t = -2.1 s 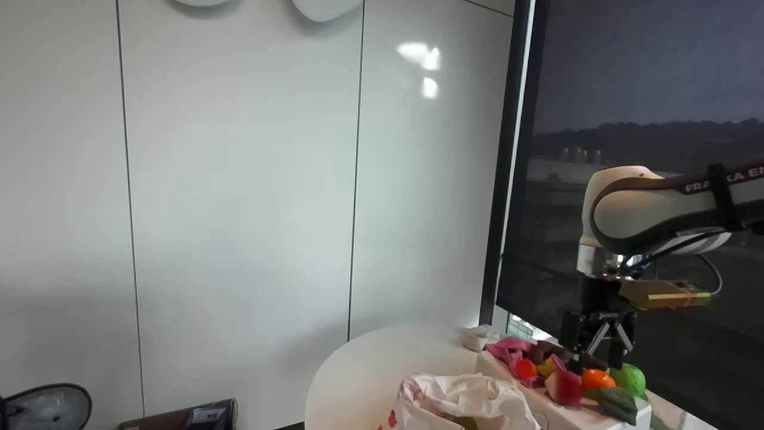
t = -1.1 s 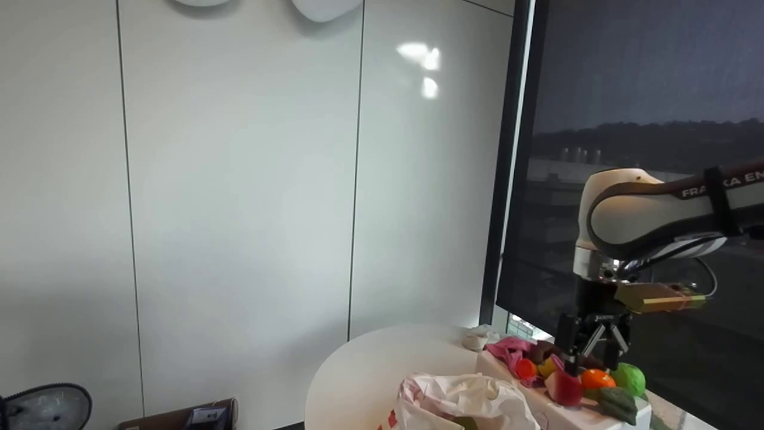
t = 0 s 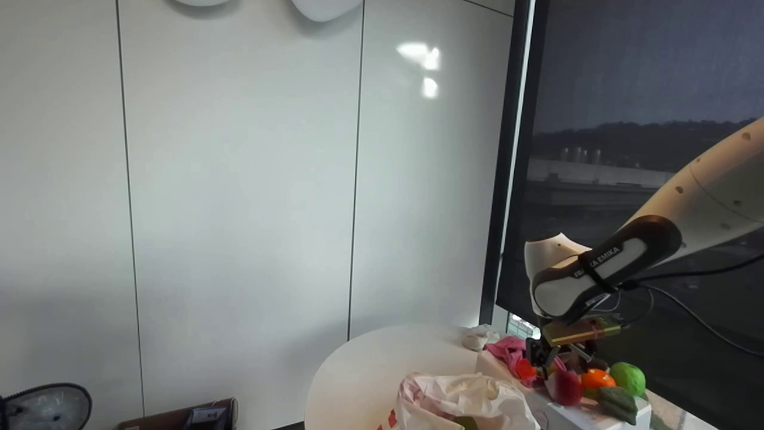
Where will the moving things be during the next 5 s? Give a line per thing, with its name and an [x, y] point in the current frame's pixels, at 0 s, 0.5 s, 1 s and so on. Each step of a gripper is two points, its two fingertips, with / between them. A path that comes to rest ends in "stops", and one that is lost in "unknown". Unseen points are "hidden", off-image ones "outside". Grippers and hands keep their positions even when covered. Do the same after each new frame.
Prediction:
red plush radish with green leaves: [585, 393] [585, 393] [585, 394] [588, 394] [584, 377] [547, 384] [486, 415] [480, 425] hidden hidden hidden
gripper: [583, 370]/[547, 378] [583, 378]/[547, 378] [579, 388]/[551, 386] [571, 387]/[562, 386] [579, 366]/[572, 366] [537, 373]/[531, 374] [475, 406]/[469, 408] [467, 422]/[461, 425] [478, 408]/[456, 417] [510, 339]/[479, 337] [546, 320]/[513, 314]

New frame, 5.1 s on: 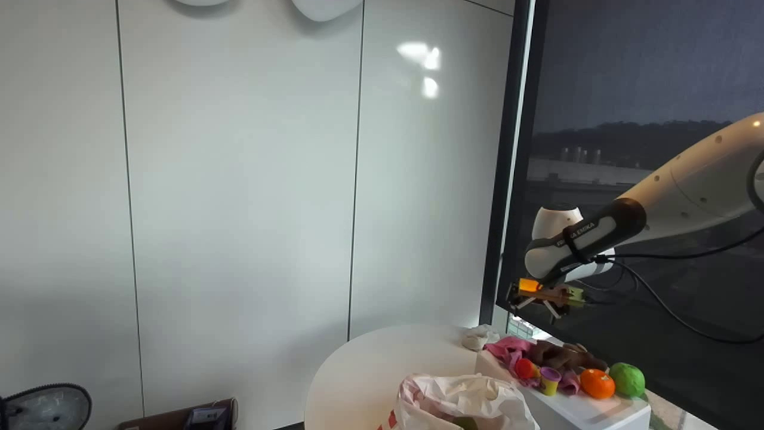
brown plush animal: [565, 356] [565, 356] [565, 357] [564, 357] [563, 344] [559, 313] [537, 311] [516, 361] hidden hidden [488, 423]
green toy fruit: [627, 380] [627, 380] [628, 380] [644, 400] [663, 425] hidden hidden hidden hidden hidden hidden
gripper: [551, 322]/[517, 315] [570, 341]/[537, 332] [580, 369]/[549, 359] [573, 375]/[555, 367] [560, 360]/[556, 358] [567, 316]/[562, 315] [554, 303]/[548, 302] [534, 361]/[528, 359] outside outside outside

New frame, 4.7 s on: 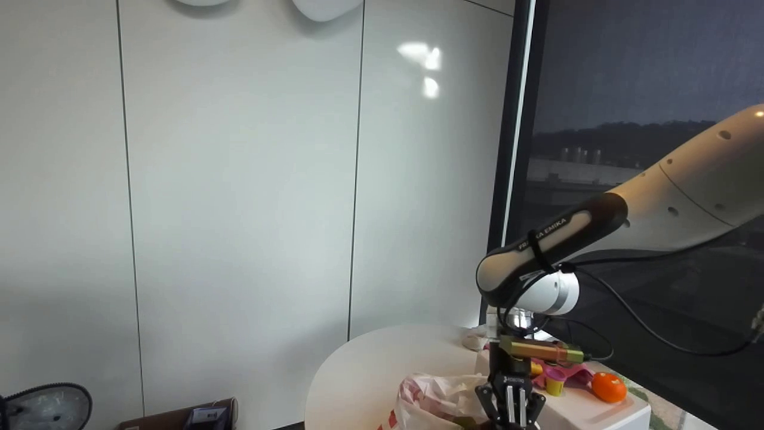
brown plush animal: [492, 428] [485, 420] [490, 405] [481, 409] [453, 407] [452, 409] [441, 424] [444, 428] hidden hidden hidden
gripper: outside outside [503, 410]/[497, 406] [497, 415]/[491, 411] [458, 412]/[453, 407] [466, 417]/[461, 413] [469, 421]/[452, 406] [486, 405]/[451, 383] outside outside outside

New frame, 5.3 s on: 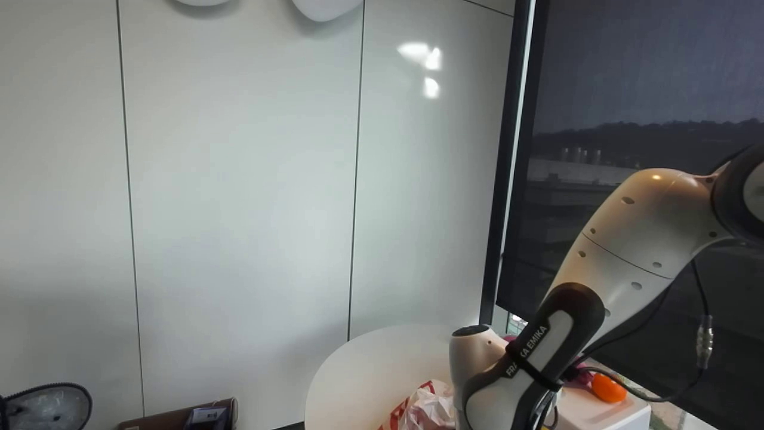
gripper: outside outside outside outside outside outside outside outside outside [488, 429]/outside outside

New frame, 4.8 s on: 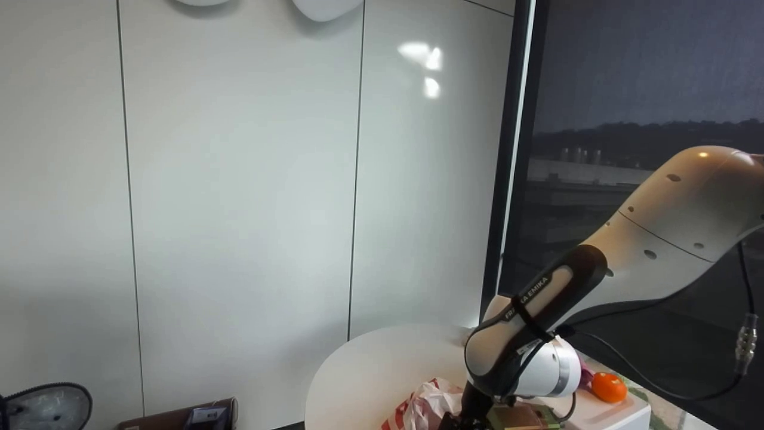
gripper: outside outside outside outside outside outside outside [447, 416]/[444, 415] [450, 373]/[445, 372] [476, 371]/[453, 364] [525, 346]/[493, 334]

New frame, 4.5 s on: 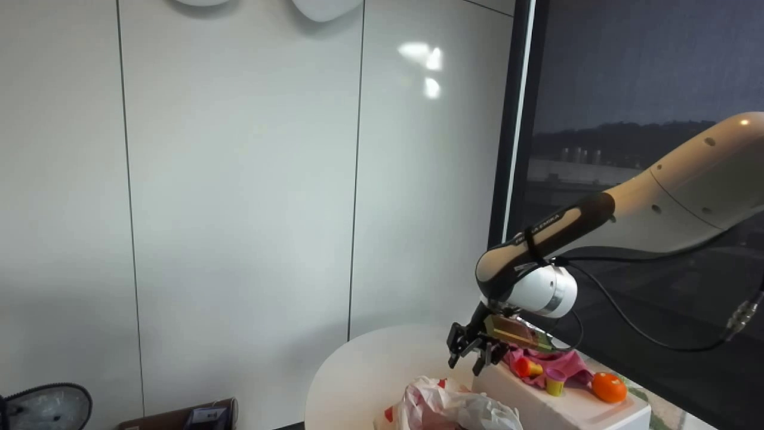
yellow tub with purple lid: [554, 382] [554, 382] [554, 382] [554, 382] [555, 383] [554, 382] [545, 378] [518, 386] [476, 406] [452, 418] hidden
gripper: [474, 373]/[452, 367] [522, 346]/[490, 334] [553, 357]/[518, 344] [573, 375]/[536, 361] [578, 387]/[542, 373] [566, 389]/[548, 382] [558, 385]/[539, 378] [531, 385]/[510, 380] [484, 416]/[464, 416] [447, 426]/[429, 428] [439, 425]/[423, 428]

